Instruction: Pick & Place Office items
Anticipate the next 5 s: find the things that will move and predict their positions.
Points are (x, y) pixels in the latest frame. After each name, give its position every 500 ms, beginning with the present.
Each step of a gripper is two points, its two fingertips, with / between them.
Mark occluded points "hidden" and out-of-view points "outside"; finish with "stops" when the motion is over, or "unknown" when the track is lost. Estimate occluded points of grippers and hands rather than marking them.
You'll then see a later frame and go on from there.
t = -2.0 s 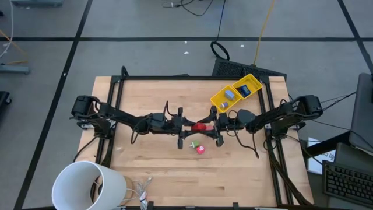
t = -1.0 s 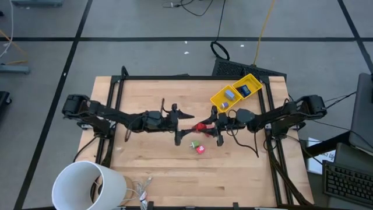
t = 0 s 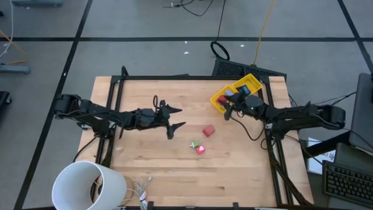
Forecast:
robot's right gripper: (219, 100)/(221, 97) (225, 97)/(227, 94) (224, 97)/(228, 93) (224, 97)/(228, 93) (217, 117)/(217, 111) (216, 132)/(214, 122) (207, 134)/(206, 125) (208, 135)/(207, 126) (208, 135)/(207, 128) (208, 135)/(206, 128) (210, 132)/(208, 125)

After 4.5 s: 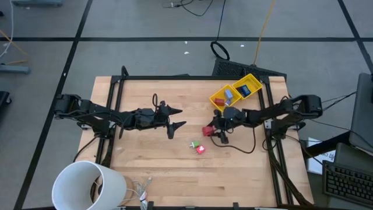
red power adapter: (208, 131) (210, 128) (212, 126) (213, 119) (217, 109) (223, 100) (224, 96) stops
robot's right gripper: (208, 135)/(206, 128) (210, 132)/(208, 125) (213, 130)/(211, 123) (212, 123)/(213, 116) (214, 113)/(217, 107) (220, 103)/(225, 97) (221, 99)/(226, 94) (222, 99)/(227, 94) (224, 97)/(229, 93) (221, 102)/(225, 98) (223, 100)/(228, 95)

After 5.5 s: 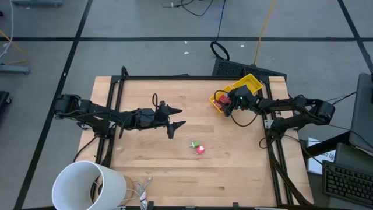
robot's left gripper: (182, 111)/(186, 121) (182, 111)/(186, 121) (182, 111)/(186, 121) (182, 111)/(186, 121) (182, 111)/(186, 121) (182, 111)/(186, 121) (182, 111)/(186, 121) (182, 111)/(186, 121) (182, 111)/(186, 121) (184, 120)/(186, 131) (191, 135)/(192, 147)
robot's right gripper: (221, 103)/(225, 98) (224, 100)/(229, 95) (221, 103)/(225, 98) (223, 100)/(228, 96) (222, 101)/(227, 96) (223, 100)/(228, 96) (223, 100)/(228, 96) (222, 101)/(228, 95) (220, 99)/(227, 93) (218, 111)/(219, 103) (218, 110)/(218, 100)

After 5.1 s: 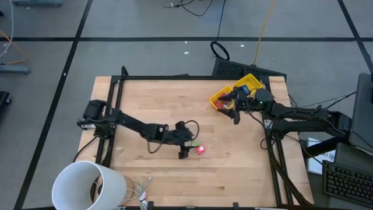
green charger plug: (195, 144) (195, 144) (195, 143) (193, 140) (196, 131) (197, 133) (198, 133) (198, 134) (203, 121) (213, 108) (221, 98)
robot's left gripper: (193, 135)/(195, 146) (193, 136)/(195, 147) (193, 137)/(194, 144) (194, 134)/(195, 139) (193, 128)/(195, 133) (196, 131)/(197, 136) (196, 130)/(197, 136) (196, 126)/(197, 135) (186, 117)/(189, 128) (179, 111)/(184, 119) (179, 110)/(184, 119)
robot's right gripper: (218, 109)/(218, 99) (218, 107)/(218, 97) (219, 107)/(219, 96) (218, 110)/(218, 99) (208, 130)/(207, 119) (200, 136)/(200, 126) (197, 136)/(197, 131) (197, 136)/(197, 131) (202, 124)/(203, 119) (212, 110)/(213, 105) (220, 98)/(223, 94)

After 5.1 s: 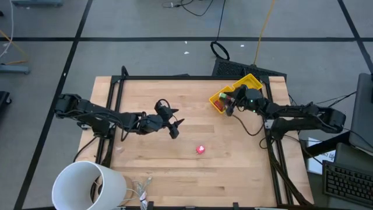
green charger plug: (223, 96) (229, 92) stops
robot's left gripper: (179, 110)/(184, 118) (179, 110)/(184, 118) (179, 110)/(185, 118) (179, 110)/(185, 118) (179, 110)/(185, 118) (179, 110)/(185, 118) (179, 109)/(185, 117) (182, 115)/(186, 122) (187, 116)/(191, 124) stops
robot's right gripper: (221, 97)/(223, 93) (228, 92)/(230, 89) (229, 92)/(232, 89) (228, 93)/(231, 90) (228, 93)/(231, 90) (227, 93)/(232, 89) (225, 92)/(230, 88) (217, 101)/(220, 95) (213, 128)/(211, 120) (207, 147)/(203, 137) (203, 155)/(198, 146)

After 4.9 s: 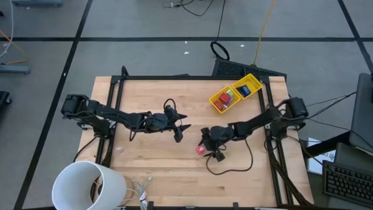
pink charger plug: (200, 150) (200, 150) (200, 149) (202, 148) (203, 146) (204, 146) (205, 145) (209, 134) (214, 123) (219, 114) (224, 105)
robot's right gripper: (203, 156)/(199, 146) (201, 154)/(197, 146) (201, 152)/(198, 147) (206, 146)/(205, 143) (204, 149)/(202, 143) (206, 154)/(202, 145) (205, 149)/(202, 144) (207, 142)/(205, 137) (214, 126)/(214, 121) (217, 110)/(218, 105) (226, 98)/(229, 94)

